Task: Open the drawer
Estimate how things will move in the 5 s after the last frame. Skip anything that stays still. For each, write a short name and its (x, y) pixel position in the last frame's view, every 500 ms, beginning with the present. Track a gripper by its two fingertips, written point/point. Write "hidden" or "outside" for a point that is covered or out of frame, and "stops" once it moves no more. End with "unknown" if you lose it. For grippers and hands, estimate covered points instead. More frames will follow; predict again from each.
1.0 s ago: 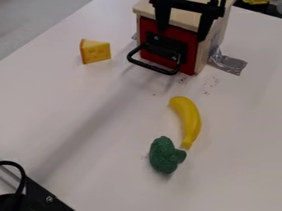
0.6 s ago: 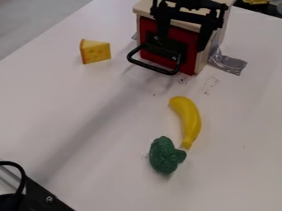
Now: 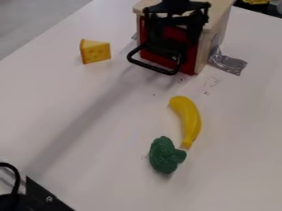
red-fronted drawer with black handle: (173, 40) (173, 40) (173, 40) (173, 40) (173, 40) (172, 40) (168, 46) (163, 53) (159, 58) stops
black robot gripper: (155, 48)/(191, 45) (144, 58)/(177, 53) (138, 68)/(167, 61) (132, 73)/(158, 66) (129, 80)/(152, 74) (132, 82)/(147, 79) (127, 90)/(141, 86) (119, 99)/(134, 95) (114, 107)/(131, 103) (111, 111)/(136, 106) (117, 85)/(151, 82)

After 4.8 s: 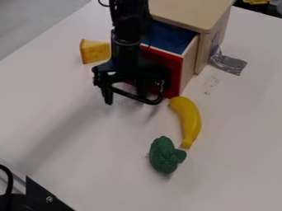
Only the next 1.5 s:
black robot gripper: (109, 104)/(141, 100) (128, 55)/(165, 56) (132, 60)/(168, 69) (129, 67)/(166, 80)

